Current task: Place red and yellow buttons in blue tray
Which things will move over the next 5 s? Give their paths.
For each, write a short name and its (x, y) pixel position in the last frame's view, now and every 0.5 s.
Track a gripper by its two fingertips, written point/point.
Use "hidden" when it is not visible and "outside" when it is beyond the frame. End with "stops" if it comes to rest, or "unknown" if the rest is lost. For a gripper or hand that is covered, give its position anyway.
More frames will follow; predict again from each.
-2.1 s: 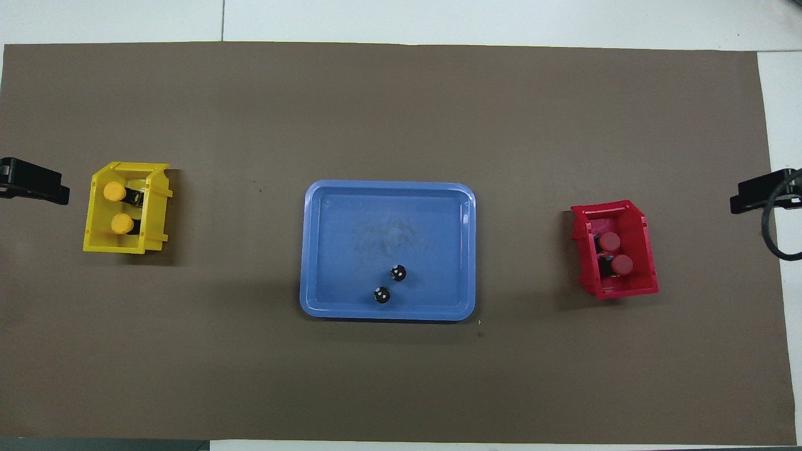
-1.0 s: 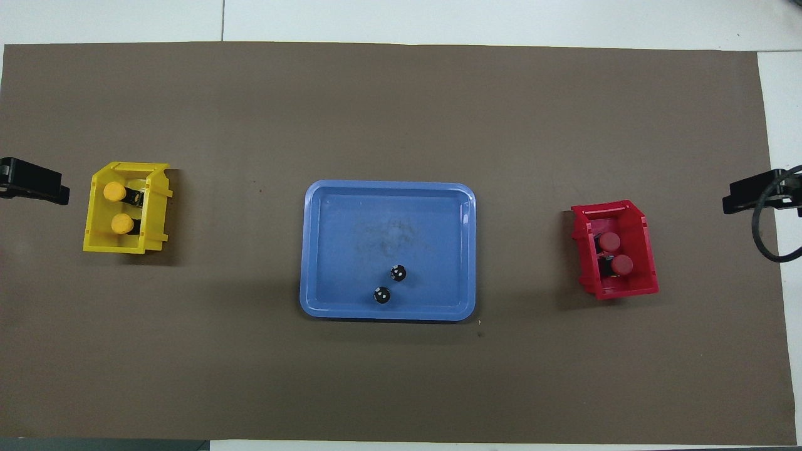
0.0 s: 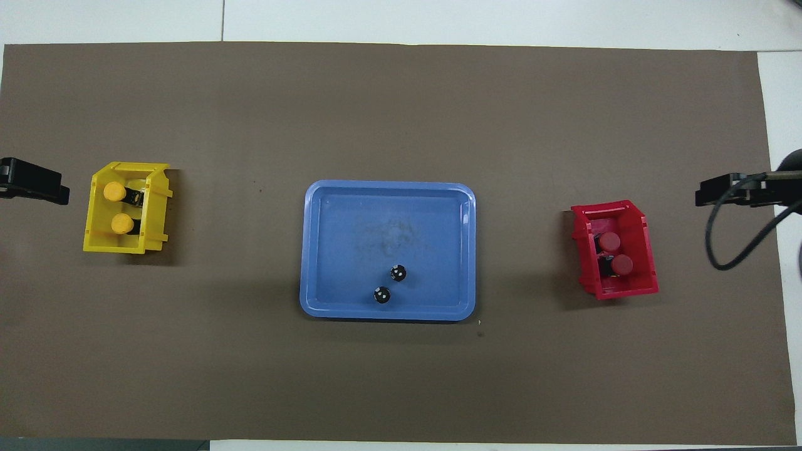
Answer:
red button: (608, 242) (608, 242) (608, 242) (608, 242) (608, 242) (610, 240) (591, 227) (509, 197) hidden hidden (399, 227)
robot's left gripper: (59, 195)/outside (59, 195)/outside (59, 195)/outside (56, 195)/outside (55, 199)/outside (56, 199)/outside (56, 199)/outside (62, 191)/outside (102, 182)/(62, 186) (124, 175)/(92, 179) (124, 184)/(93, 188)
robot's right gripper: (744, 198)/(693, 197) (648, 211)/(610, 212) (631, 222)/(598, 223) (627, 230)/(595, 231) (626, 235)/(595, 237) (619, 237)/(599, 238) (637, 211)/(615, 213) (463, 198)/(439, 195) (414, 215)/(393, 212) (416, 222)/(389, 218) (507, 190)/(467, 188)

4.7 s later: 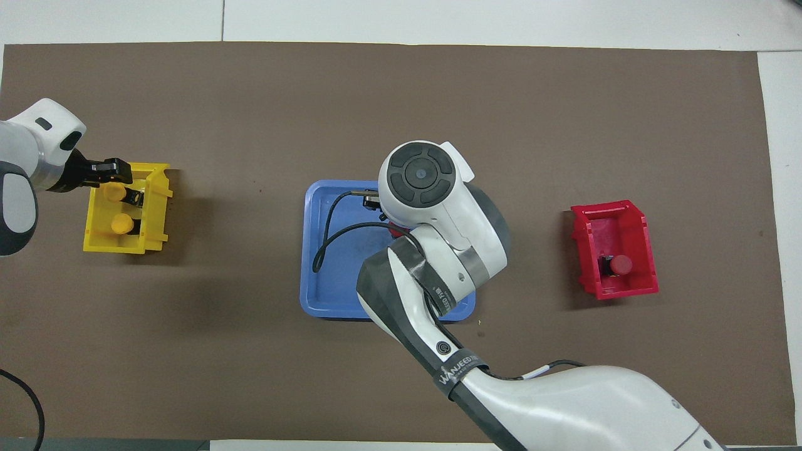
red button: (618, 266) (618, 266) (618, 266) (618, 266) (618, 266) (618, 266) (619, 244) (620, 214) hidden hidden (451, 229)
yellow button: (122, 193) (122, 193) (146, 186) (244, 189) (340, 225) (357, 230) stops
robot's left gripper: (125, 178)/(93, 182) (127, 186)/(97, 190) (111, 177)/(90, 179) (267, 178)/(244, 183) (343, 217)/(323, 221) (360, 221)/(340, 224) (357, 218)/(309, 227) (160, 191)/(103, 193) (117, 203)/(79, 204) (125, 214)/(93, 215) (132, 220)/(110, 221)
robot's right gripper: (427, 210)/(391, 205) (623, 209)/(583, 211) (650, 245)/(614, 249) (647, 253)/(614, 257) (638, 254)/(608, 258) (629, 258)/(604, 261) (639, 246)/(621, 249) (581, 192)/(559, 193) (459, 211)/(441, 210) (460, 224)/(441, 223) (515, 195)/(464, 187)

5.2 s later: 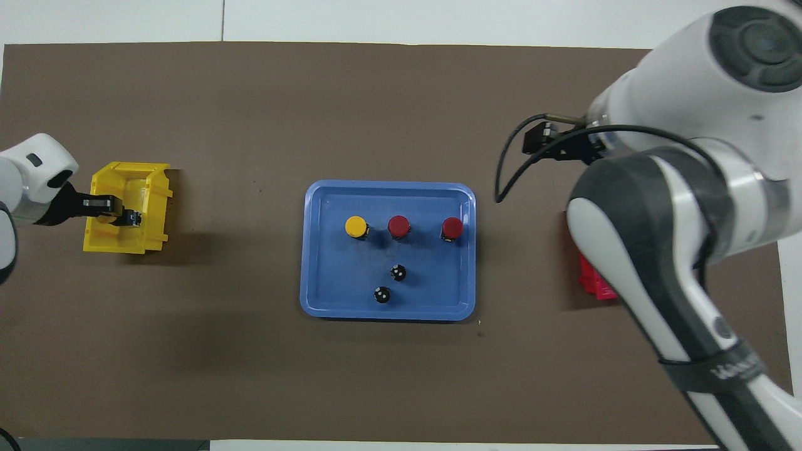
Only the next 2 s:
yellow button: (118, 217) (217, 213) (303, 239) (325, 234) (322, 228)
robot's left gripper: (117, 210)/(96, 211) (227, 203)/(203, 206) (310, 233)/(288, 235) (329, 226)/(309, 229) (319, 214)/(270, 221)
robot's right gripper: (593, 170)/(535, 157) (792, 183)/(723, 177) outside/(742, 195) outside/(740, 198) (800, 198)/(730, 198)

